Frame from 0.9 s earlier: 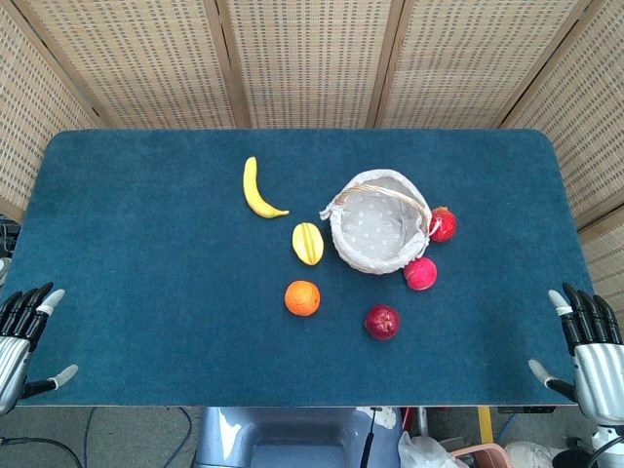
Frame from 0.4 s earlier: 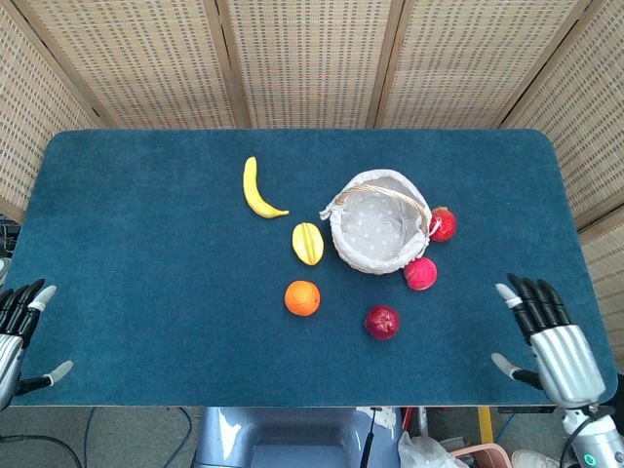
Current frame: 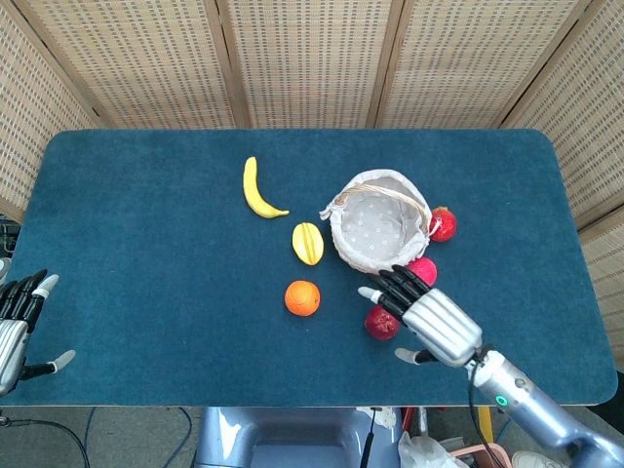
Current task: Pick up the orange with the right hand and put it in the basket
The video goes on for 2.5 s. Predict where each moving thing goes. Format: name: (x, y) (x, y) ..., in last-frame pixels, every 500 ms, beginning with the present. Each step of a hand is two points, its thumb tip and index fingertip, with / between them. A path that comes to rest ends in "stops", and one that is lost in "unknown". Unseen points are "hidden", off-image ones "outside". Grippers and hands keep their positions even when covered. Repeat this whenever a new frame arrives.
orange: (302, 297) (302, 297) (302, 297) (292, 295) (341, 251) (359, 227)
left robot hand: (74, 353)/(58, 276) (71, 342)/(53, 266) (69, 338)/(50, 263) (71, 340)/(53, 265) stops
right robot hand: (397, 352)/(360, 290) (322, 329)/(280, 284) (316, 322)/(280, 287) (302, 316)/(269, 278) (352, 272)/(323, 228) (372, 263)/(343, 208)

